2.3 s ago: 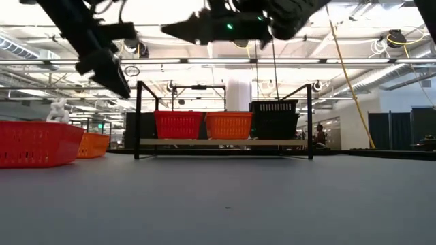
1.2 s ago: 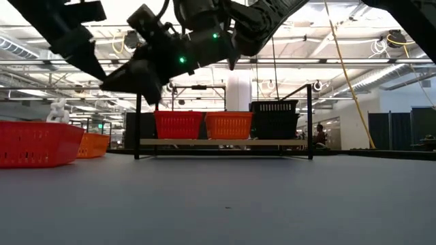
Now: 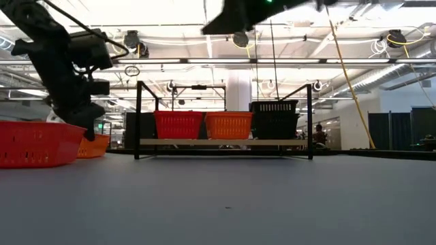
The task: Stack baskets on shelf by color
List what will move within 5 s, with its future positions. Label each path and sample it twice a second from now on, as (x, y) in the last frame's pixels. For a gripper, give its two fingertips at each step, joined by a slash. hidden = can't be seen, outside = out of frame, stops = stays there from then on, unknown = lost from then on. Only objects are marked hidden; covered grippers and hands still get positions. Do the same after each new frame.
orange plastic basket: (83, 145) (69, 140) hidden hidden hidden hidden hidden (146, 1) (170, 26) (211, 49) (221, 65)
robot's left gripper: (88, 135)/(95, 140) (92, 138)/(93, 138) (113, 83)/(113, 83) (115, 19)/(114, 19) outside outside outside outside outside (146, 40)/(144, 43) (140, 29)/(141, 28)
robot's right gripper: (200, 32)/(205, 32) (239, 9)/(245, 12) (239, 5)/(244, 8) outside outside outside outside outside (205, 4)/(205, 4) (214, 51)/(214, 51) (220, 66)/(220, 66)

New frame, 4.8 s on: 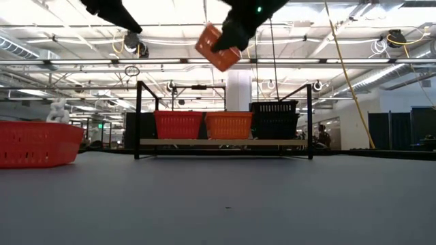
orange plastic basket: (218, 47) (226, 93) (229, 110) (229, 118) (229, 122) stops
black plastic basket: (274, 114) (274, 114) (276, 116) (277, 117) (278, 120) (277, 125) stops
robot's left gripper: (142, 32)/(142, 32) (140, 29)/(141, 28) (138, 31)/(139, 31) (137, 32)/(138, 32) (133, 37)/(133, 37) (133, 38)/(133, 38) (128, 40)/(128, 41) (121, 33)/(122, 33) (117, 36)/(117, 37) stops
robot's right gripper: (213, 50)/(213, 50) (220, 91)/(220, 91) (225, 109)/(225, 109) (227, 110)/(227, 107) (247, 91)/(248, 89) (267, 114)/(267, 112) (236, 90)/(236, 90) (116, 91)/(116, 88) (93, 133)/(89, 126) (88, 130)/(83, 122) (75, 143)/(63, 122)

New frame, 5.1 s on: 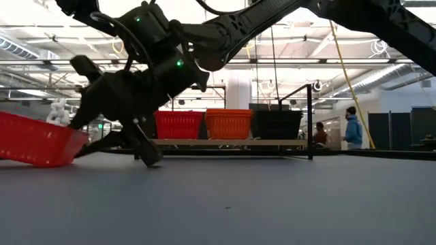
red plastic basket: (35, 140) (96, 87) (149, 43) (169, 41) (182, 82) (184, 97) (181, 103) (179, 107) (177, 104) (175, 96) (178, 94)
robot's left gripper: (117, 35)/(118, 36) (116, 36)/(116, 38) (109, 28)/(114, 29) (108, 27)/(113, 28) (110, 29)/(115, 30) stops
robot's right gripper: (77, 150)/(65, 132) (78, 116)/(78, 116) (163, 25)/(163, 25) (161, 34)/(161, 34) (172, 72)/(172, 72) (178, 89)/(178, 89) (179, 91)/(181, 90) (166, 85)/(173, 84) (167, 98)/(173, 96) (174, 101)/(175, 100) (171, 79)/(171, 79)

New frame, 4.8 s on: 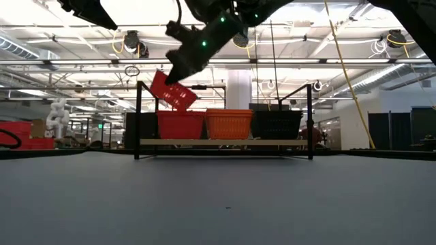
red plastic basket: (173, 91) (186, 98) (186, 99) (182, 115) (180, 122) stops
robot's left gripper: (112, 28)/(118, 29) (112, 28)/(118, 29) (112, 28)/(118, 29) (112, 28)/(118, 29) (106, 27)/(111, 27) (132, 14)/(129, 4) (128, 32)/(128, 30) (117, 41)/(117, 41) (113, 65)/(113, 65) (112, 72)/(112, 72) (110, 65)/(110, 64)
robot's right gripper: (169, 87)/(169, 87) (180, 91)/(180, 91) (180, 93)/(181, 93) (178, 93)/(181, 92) (201, 68)/(204, 69) (272, 10)/(271, 15) (328, 4)/(327, 5) (335, 23)/(335, 23) (336, 30)/(336, 30) (336, 32)/(336, 32) (334, 48)/(333, 48)

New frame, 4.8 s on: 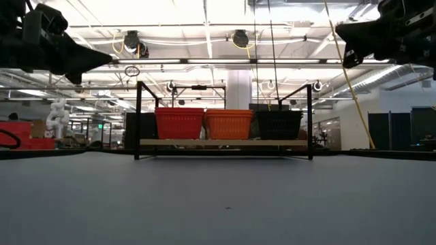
robot's right gripper: (335, 34)/(335, 34) (333, 43)/(333, 44) (329, 43)/(329, 44) stops

